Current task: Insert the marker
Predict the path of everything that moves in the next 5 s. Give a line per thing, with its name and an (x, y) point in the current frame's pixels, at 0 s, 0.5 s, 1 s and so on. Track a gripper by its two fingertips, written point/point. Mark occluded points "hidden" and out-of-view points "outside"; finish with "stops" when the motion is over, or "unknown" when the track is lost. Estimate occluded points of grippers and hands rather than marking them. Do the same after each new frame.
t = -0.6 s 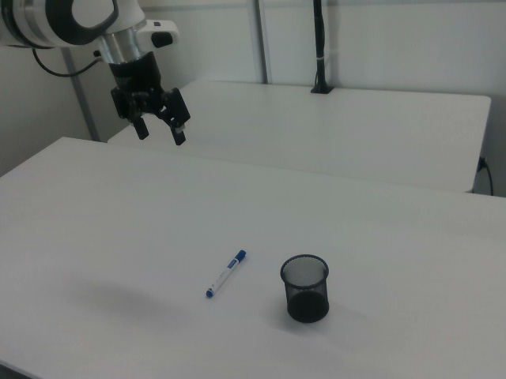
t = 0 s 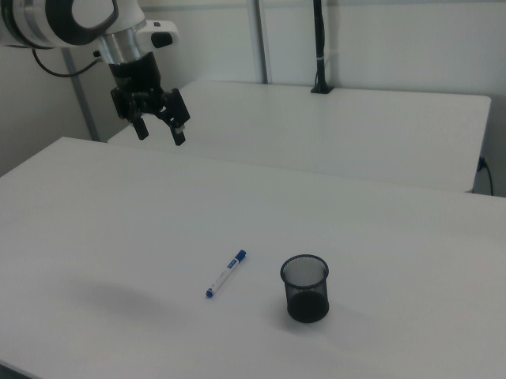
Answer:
blue and white marker: (226, 273) (226, 273) (226, 273) (226, 273) (226, 273) (226, 273) (226, 273) (226, 273) (226, 273) (226, 273) (233, 251)
gripper: (181, 143)/(147, 138) (181, 143)/(147, 138) (181, 143)/(147, 138) (186, 148)/(150, 147) (210, 183)/(172, 183) (245, 213)/(209, 214) (261, 238)/(232, 234) (258, 253)/(233, 245) (250, 255)/(230, 248) (247, 260)/(233, 255) (245, 250)/(239, 248)

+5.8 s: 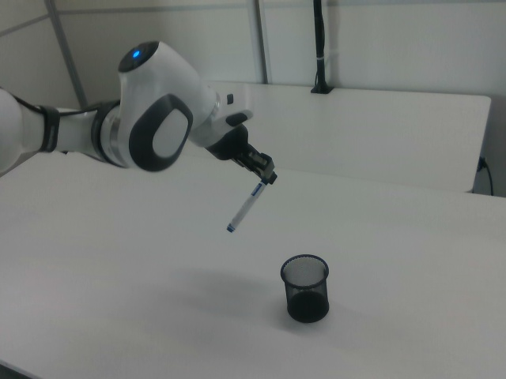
blue and white marker: (249, 202) (284, 219) (318, 236) (311, 254) (304, 271) (302, 279) stops
gripper: (275, 179)/(269, 177) (318, 187)/(311, 184) (335, 209)/(329, 206) (335, 222)/(328, 221) (335, 232)/(323, 229) (342, 221)/(311, 212) (323, 189)/(291, 177) (260, 156)/(233, 141) (206, 143)/(180, 129) (197, 149)/(166, 139) (197, 152)/(164, 143)

